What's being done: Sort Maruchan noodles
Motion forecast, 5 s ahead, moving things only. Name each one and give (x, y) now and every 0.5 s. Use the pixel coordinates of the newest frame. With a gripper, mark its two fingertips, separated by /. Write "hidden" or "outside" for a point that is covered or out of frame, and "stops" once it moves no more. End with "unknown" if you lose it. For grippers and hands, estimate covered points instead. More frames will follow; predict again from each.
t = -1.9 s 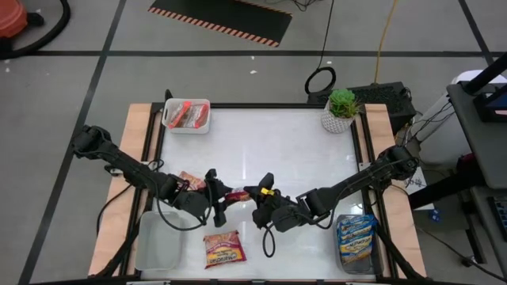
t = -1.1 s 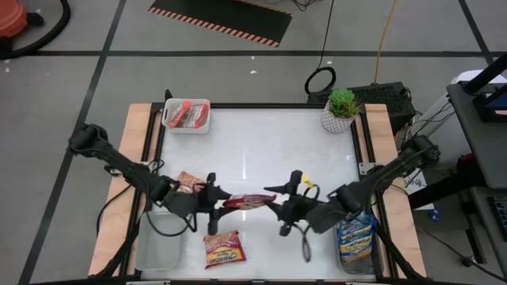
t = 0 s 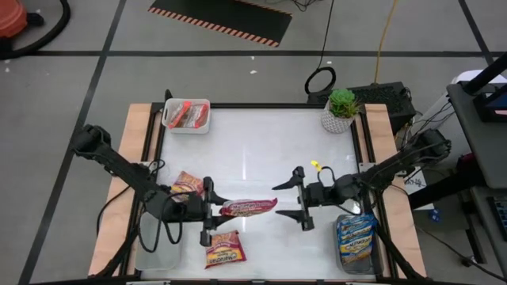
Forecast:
maroon Maruchan noodle packet: (249, 207) (250, 206) (251, 205) (252, 204) (251, 203) (248, 201) (243, 199) (229, 200) (210, 203) stops
robot's left gripper: (239, 204)/(239, 215) (241, 203)/(242, 214) (243, 202)/(244, 213) (243, 202)/(244, 213) (241, 201)/(243, 216) (226, 198)/(224, 218) (220, 195)/(219, 215) (217, 189)/(217, 209) (208, 193)/(206, 212) (205, 191)/(205, 205) (204, 198)/(203, 205)
robot's right gripper: (275, 210)/(273, 188) (261, 217)/(258, 195) (261, 211)/(258, 193) (260, 206)/(259, 198) (260, 206)/(259, 198) (256, 203)/(256, 196) (253, 204)/(253, 197) (242, 207)/(243, 200) (222, 207)/(223, 200) stops

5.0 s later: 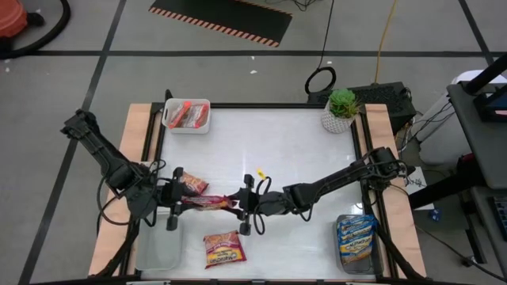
maroon Maruchan noodle packet: (208, 203) (202, 209) (199, 224) (199, 224) (199, 224) (200, 222) (199, 229) (198, 231) (197, 231) (197, 230) (199, 208)
robot's left gripper: (204, 198)/(203, 205) (195, 202)/(194, 209) (191, 206)/(190, 211) (192, 204)/(191, 209) (192, 204)/(192, 209) (192, 205)/(192, 210) (191, 208)/(190, 213) (189, 210)/(188, 215) (190, 209)/(189, 214) (190, 209)/(189, 214) (195, 205)/(194, 211)
robot's right gripper: (221, 205)/(222, 198) (230, 203)/(233, 190) (235, 209)/(236, 195) (218, 230)/(216, 218) (216, 219)/(214, 209) (215, 215)/(213, 205) (219, 231)/(214, 221) (216, 222)/(213, 212) (216, 223)/(213, 215) (212, 215)/(212, 214) (206, 198)/(206, 198)

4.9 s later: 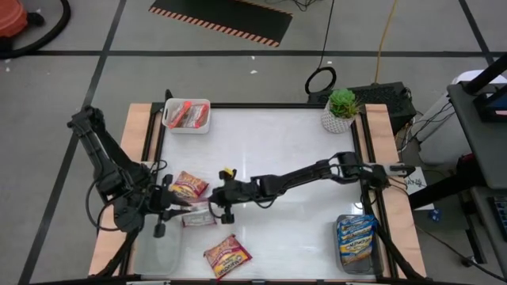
maroon Maruchan noodle packet: (197, 212) (208, 190) (234, 180) (243, 181) (243, 185) (243, 187) (242, 190) (228, 199) (195, 208) (175, 225) (171, 229)
robot's left gripper: (192, 206)/(192, 212) (201, 208)/(201, 214) (216, 204)/(218, 226) (229, 193)/(232, 201) (235, 185)/(237, 191) (238, 190)/(238, 193) (237, 192)/(238, 195) (223, 199)/(225, 203) (185, 209)/(188, 217) (164, 227)/(163, 236) (168, 223)/(165, 231)
robot's right gripper: (208, 200)/(208, 200) (221, 181)/(221, 181) (254, 170)/(254, 170) (262, 173)/(262, 173) (260, 176)/(260, 176) (260, 176)/(260, 176) (260, 177)/(261, 175) (267, 181)/(268, 172) (273, 186)/(274, 176) stops

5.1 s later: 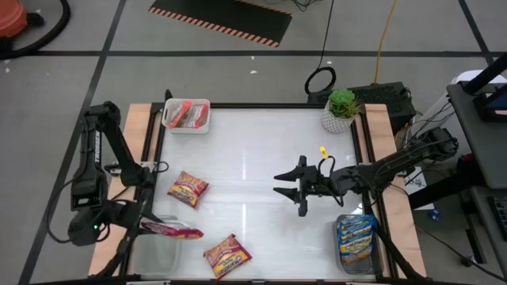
maroon Maruchan noodle packet: (171, 230) (164, 232) (157, 233) (156, 224) (159, 219) (162, 213) (168, 223) (171, 230) stops
translucent plastic container: (156, 245) (156, 245) (156, 245) (158, 243) (162, 239) (166, 235) (167, 232) stops
robot's left gripper: (167, 226)/(163, 234) (159, 229)/(156, 236) (150, 231)/(147, 238) (147, 223)/(145, 229) (153, 214)/(152, 221) (159, 210)/(158, 217) (158, 199)/(160, 212) (157, 199)/(159, 212) (161, 195)/(164, 208) (167, 190)/(171, 203) (184, 207)/(185, 221)
robot's right gripper: (273, 187)/(274, 177) (273, 187)/(274, 177) (273, 188)/(274, 178) (273, 188)/(274, 178) (273, 188)/(274, 178) (273, 187)/(274, 178) (273, 188)/(273, 178) (266, 191)/(267, 182) (238, 237)/(237, 226) (236, 257)/(237, 246) (245, 272)/(247, 260)

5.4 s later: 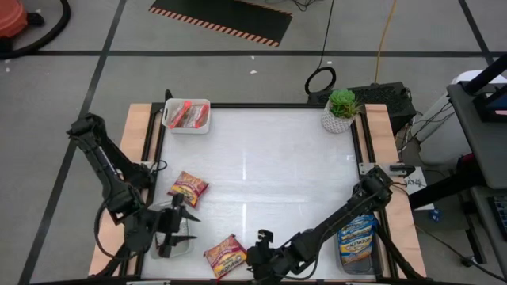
maroon Maruchan noodle packet: (227, 256) (227, 256) (224, 256) (223, 255) (231, 229) (234, 214) (234, 207) (235, 224) stops
robot's left gripper: (201, 221)/(197, 237) (206, 218)/(203, 234) (206, 218)/(203, 233) (203, 221)/(200, 237) (204, 221)/(201, 237) (212, 207)/(211, 223) (215, 202)/(215, 217) (214, 204)/(213, 220) (225, 209)/(220, 235) (234, 213)/(228, 235) (233, 217)/(230, 229)
robot's right gripper: (247, 269)/(248, 256) (248, 267)/(250, 252) (242, 264)/(243, 254) (241, 255)/(240, 253) (237, 228)/(237, 228) (238, 211)/(238, 211) (238, 203)/(238, 203) (237, 221)/(237, 221) stops

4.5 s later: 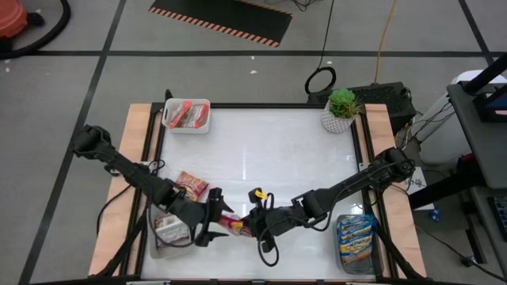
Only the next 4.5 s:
maroon Maruchan noodle packet: (234, 225) (234, 223) (235, 222) (231, 217) (227, 213) (223, 208) (229, 210) (234, 215) stops
robot's left gripper: (234, 213)/(228, 235) (233, 217)/(230, 229) (233, 218)/(231, 226) (231, 218)/(229, 226) (218, 209)/(217, 218) (215, 206)/(214, 215) (219, 204)/(219, 213) (227, 212)/(228, 221) (228, 209)/(229, 218) (229, 208)/(229, 217)
robot's right gripper: (238, 221)/(238, 221) (238, 219)/(238, 219) (239, 214)/(239, 214) (248, 205)/(248, 198) (248, 206)/(249, 195) (238, 217)/(237, 204) (238, 216)/(238, 195) (238, 220)/(238, 198) (240, 226)/(238, 208) (238, 215)/(238, 203)

